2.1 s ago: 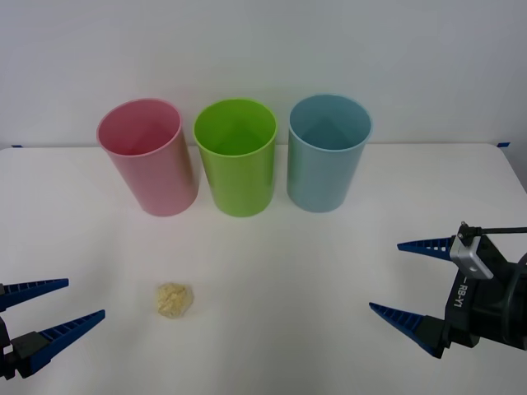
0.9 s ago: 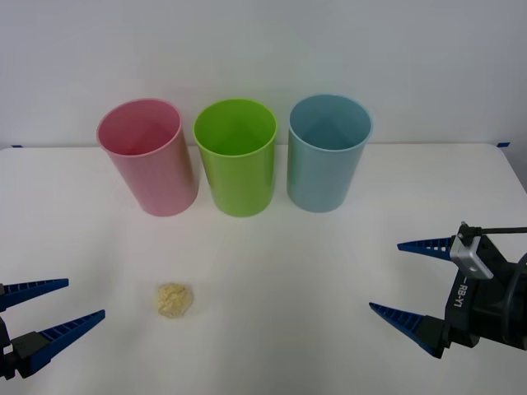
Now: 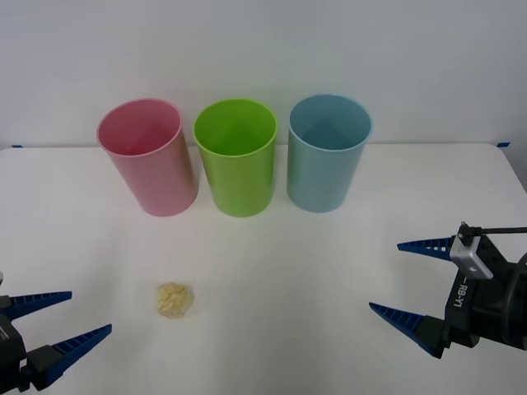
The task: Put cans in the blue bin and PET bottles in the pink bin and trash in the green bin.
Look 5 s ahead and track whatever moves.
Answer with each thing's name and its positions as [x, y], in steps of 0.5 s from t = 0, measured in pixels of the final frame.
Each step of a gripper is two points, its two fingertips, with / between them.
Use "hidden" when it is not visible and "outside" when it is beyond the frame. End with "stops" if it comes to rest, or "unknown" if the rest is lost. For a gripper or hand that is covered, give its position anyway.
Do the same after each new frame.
robot's left gripper: [106, 331]/[69, 299] [104, 338]/[59, 313] [118, 338]/[76, 312] [134, 329]/[95, 302] [150, 324]/[114, 296] [163, 320]/[128, 290] [174, 323]/[139, 294] [182, 320]/[147, 291] [186, 316]/[150, 288] [194, 314]/[159, 286] [196, 314]/[162, 287]

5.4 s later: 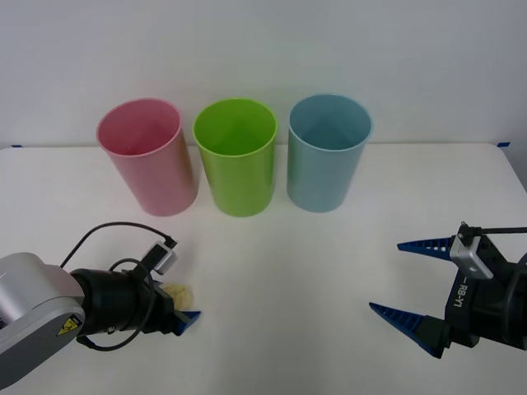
crumpled yellow paper ball: [174, 300] [176, 299] [177, 298] [178, 294] [178, 284] [186, 273] [191, 249] [191, 200] [189, 140] [186, 83] [197, 67]
robot's left gripper: [196, 314]/[163, 288] [188, 304]/[177, 295] [184, 301]/[181, 299] [186, 299]/[183, 295] [189, 286]/[187, 282] [203, 274]/[200, 270] [208, 247]/[205, 244] [202, 194]/[198, 190] [203, 120]/[198, 117] [201, 73]/[196, 71] [211, 59]/[206, 58]

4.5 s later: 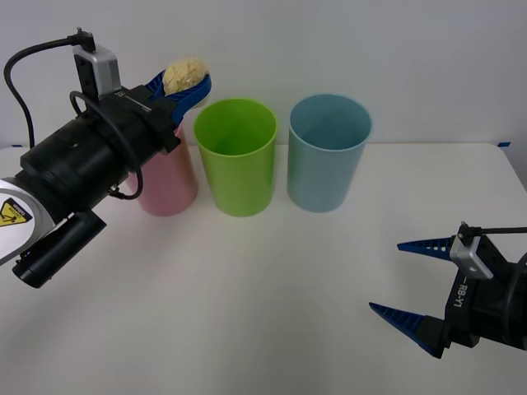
crumpled yellow paper ball: [186, 81] [198, 68] [211, 91] [210, 106] [211, 114] [216, 115] hidden hidden hidden hidden hidden
robot's left gripper: [201, 71]/[196, 69] [212, 62]/[207, 60] [224, 90]/[220, 88] [221, 100]/[217, 99] [221, 111]/[218, 109] [238, 112]/[206, 99] [240, 110]/[201, 94] [249, 65]/[206, 50] [234, 15]/[189, 5] [170, 47]/[132, 29] [116, 137]/[82, 113]

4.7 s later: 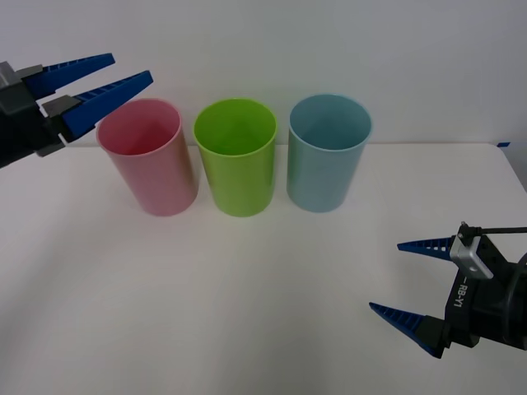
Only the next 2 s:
robot's left gripper: [147, 77]/[111, 58] [110, 164]/[76, 136] [116, 243]/[80, 214] [133, 291]/[95, 267] [142, 316]/[103, 294]

